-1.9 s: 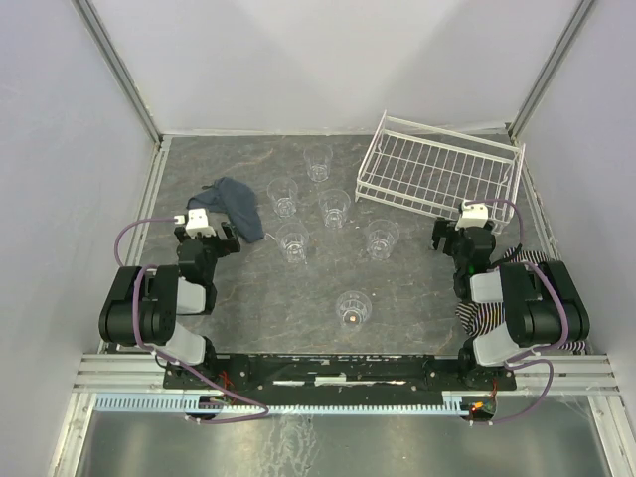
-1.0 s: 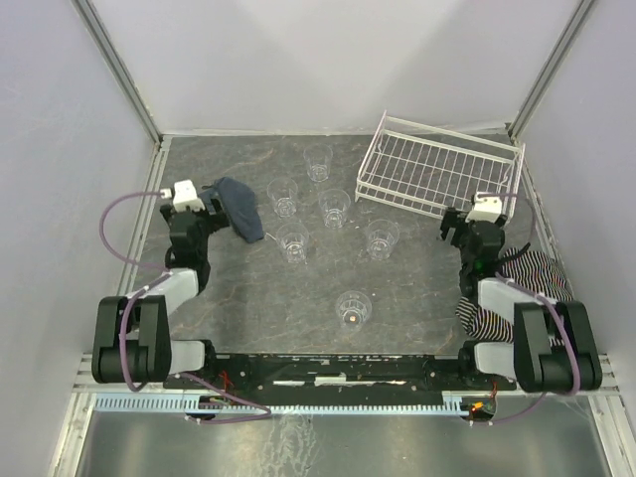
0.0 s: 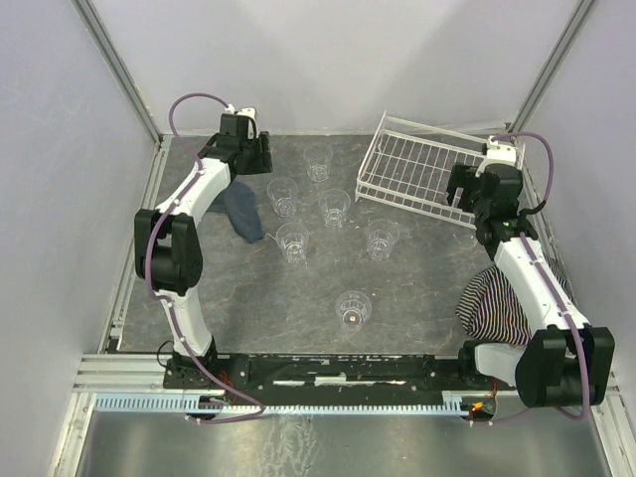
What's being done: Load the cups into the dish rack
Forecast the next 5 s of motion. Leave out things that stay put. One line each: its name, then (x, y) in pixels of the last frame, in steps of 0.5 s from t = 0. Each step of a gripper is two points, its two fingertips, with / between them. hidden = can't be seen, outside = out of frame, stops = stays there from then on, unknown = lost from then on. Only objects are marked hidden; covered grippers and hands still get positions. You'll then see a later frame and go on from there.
clear plastic cup: (283, 197) (283, 197) (285, 194) (290, 188) (290, 166) (312, 149) (327, 149) (332, 148) (344, 146) (402, 131) (452, 160)
robot's left gripper: (249, 168)/(269, 166) (253, 181)/(273, 180) (263, 193)/(276, 192) (276, 189)/(276, 189) (276, 169)/(276, 169) (306, 154)/(306, 154) (321, 155)/(321, 155) (325, 156)/(325, 156) (325, 169)/(326, 148) (307, 157)/(321, 138) (286, 166)/(305, 149)
robot's right gripper: (449, 188)/(484, 193) (451, 189)/(487, 193) (451, 189)/(487, 194) (440, 185)/(473, 188) (398, 160)/(418, 169) (359, 146)/(364, 164) (347, 141)/(347, 161) (342, 140)/(340, 155) (349, 137)/(346, 152) (405, 121)/(418, 133) (451, 145)/(474, 156)

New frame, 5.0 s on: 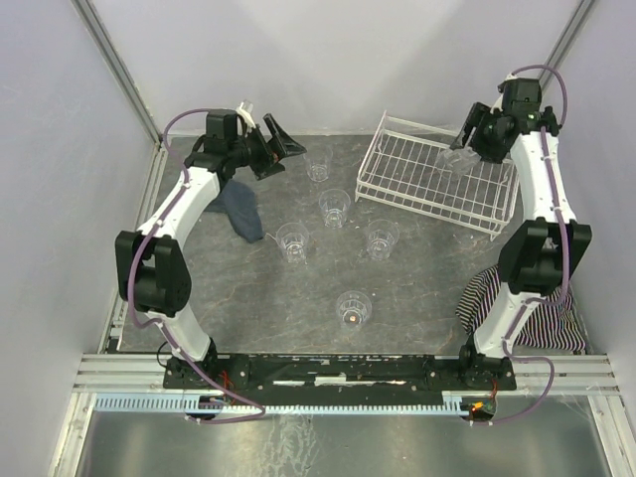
clear plastic cup: (456, 163) (479, 164) (492, 161) (497, 162) stops
robot's left gripper: (285, 167)/(305, 150) (284, 177)/(304, 161) (283, 178)/(301, 161) (284, 171)/(302, 155) (285, 173)/(303, 156) (285, 173)/(303, 156) (282, 178)/(300, 161) (278, 173)/(296, 156) (278, 166)/(299, 150) (294, 158)/(320, 149) (289, 160)/(308, 155)
robot's right gripper: (453, 147)/(476, 157) (473, 152)/(497, 160) (487, 144)/(510, 154) (494, 148)/(516, 159) (494, 150)/(516, 161) (491, 151)/(513, 162) (490, 150)/(514, 160) (483, 155)/(510, 167) (498, 144)/(527, 157) (514, 144)/(544, 158) (522, 147)/(551, 163)

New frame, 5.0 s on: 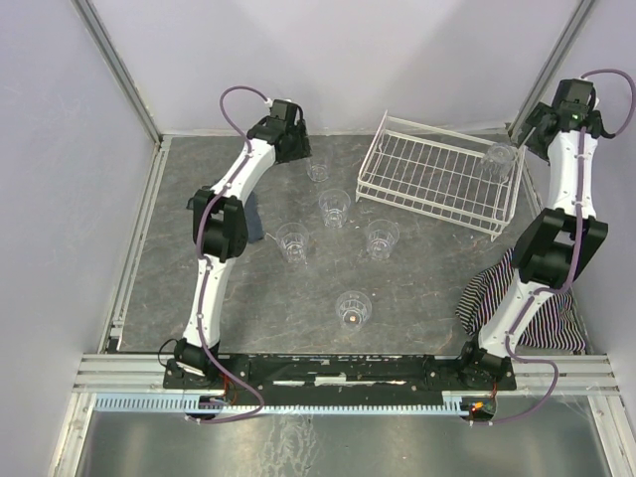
clear plastic cup: (318, 162) (313, 165) (307, 168) (302, 139) (307, 125) (311, 115) (313, 120) (313, 121) (316, 127) (388, 130) (453, 164)
robot's left gripper: (289, 160)/(308, 155) (299, 163)/(300, 163) (295, 166)/(296, 166) (294, 119)/(295, 118) (307, 128)/(307, 127) (309, 123)/(309, 122) (312, 127)/(312, 126) (313, 129)/(312, 128) (310, 150)/(310, 122) (287, 162)/(296, 136) (273, 171)/(290, 150)
robot's right gripper: (522, 147)/(551, 163) (522, 145)/(551, 162) (513, 119)/(540, 137) (403, 93)/(415, 113) (362, 93)/(359, 118) (339, 103)/(336, 129) (325, 105)/(323, 131) (323, 111)/(321, 132) (327, 115)/(327, 136) (393, 117)/(399, 136) (452, 147)/(473, 162)

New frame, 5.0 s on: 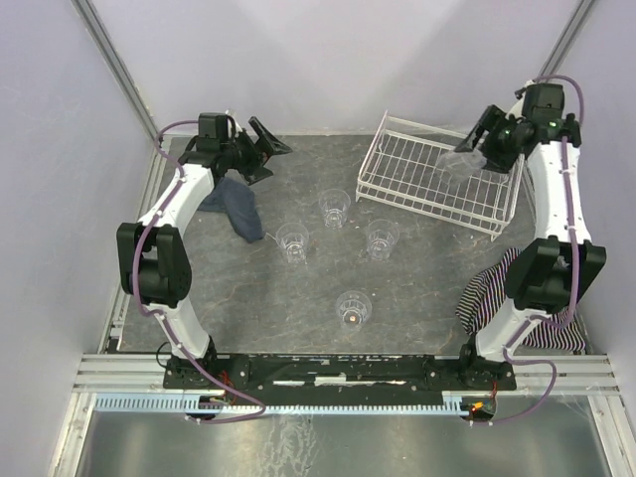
clear plastic cup: (458, 167) (489, 185) (501, 186) (497, 185) stops
robot's left gripper: (273, 172)/(290, 151) (273, 174)/(291, 154) (274, 179)/(292, 159) (275, 176)/(293, 157) (274, 175)/(293, 155) (273, 174)/(292, 155) (272, 179)/(291, 160) (282, 194)/(306, 182) (296, 196)/(321, 190) (310, 203)/(332, 202) (318, 205)/(318, 205)
robot's right gripper: (457, 150)/(479, 164) (484, 171)/(511, 182) (495, 173)/(521, 184) (492, 169)/(516, 181) (487, 172)/(511, 183) (486, 175)/(511, 184) (485, 175)/(511, 184) (488, 168)/(517, 179) (499, 161)/(531, 173) (505, 159)/(537, 173) (505, 153)/(535, 169)

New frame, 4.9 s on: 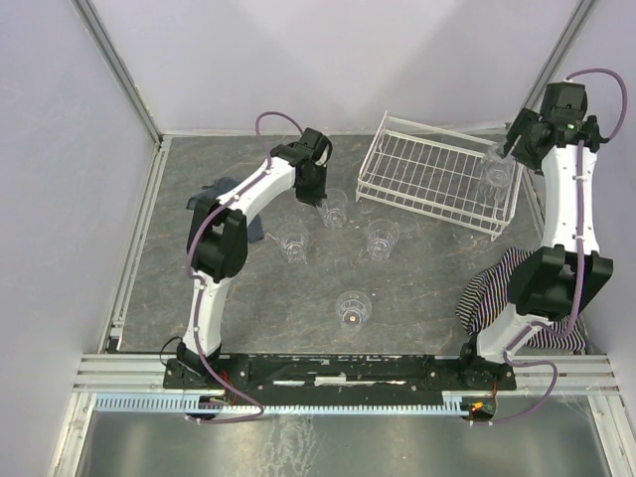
clear plastic cup: (333, 208) (322, 199) (335, 160) (342, 134) (342, 128) (342, 130) (371, 128) (403, 131) (429, 139) (455, 148) (461, 155)
robot's left gripper: (319, 205)/(319, 205) (308, 197)/(308, 197) (318, 156)/(318, 156) (330, 142)/(330, 142) (331, 138)/(331, 138) (332, 139)/(332, 139) (326, 158)/(330, 141) (307, 176)/(316, 161) (302, 176)/(312, 161) (298, 172)/(308, 158) (295, 170)/(304, 155)
robot's right gripper: (506, 156)/(537, 170) (468, 133)/(492, 151) (387, 127)/(396, 153) (363, 120)/(365, 148) (353, 114)/(351, 144) (352, 116)/(347, 140) (363, 125)/(365, 148) (415, 106)/(430, 124) (444, 125)/(467, 137) (457, 133)/(481, 142) (458, 137)/(481, 146)

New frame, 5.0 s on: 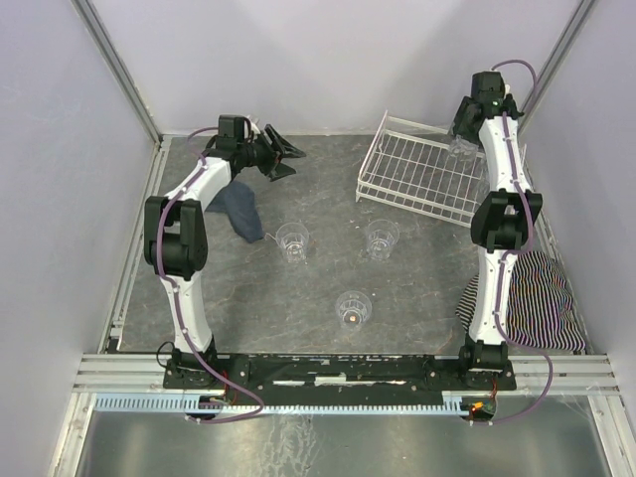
clear plastic cup: (382, 240) (382, 240) (382, 240) (382, 240) (382, 240) (382, 240) (382, 240) (382, 240) (382, 240) (379, 239) (361, 182)
robot's left gripper: (295, 170)/(304, 155) (294, 168)/(303, 152) (294, 169)/(303, 154) (293, 171)/(302, 156) (299, 186)/(314, 177) (315, 203)/(334, 199) (340, 225)/(361, 227) (352, 223)/(373, 227) (355, 223)/(375, 228) (366, 231)/(366, 231) (361, 211)/(361, 211)
robot's right gripper: (458, 137)/(481, 146) (461, 140)/(484, 148) (462, 140)/(485, 148) (461, 140)/(486, 148) (460, 142)/(487, 150) (469, 128)/(498, 137) (482, 128)/(515, 139) (480, 141)/(513, 152) (479, 138)/(512, 151) (479, 140)/(511, 152) (448, 142)/(477, 156)

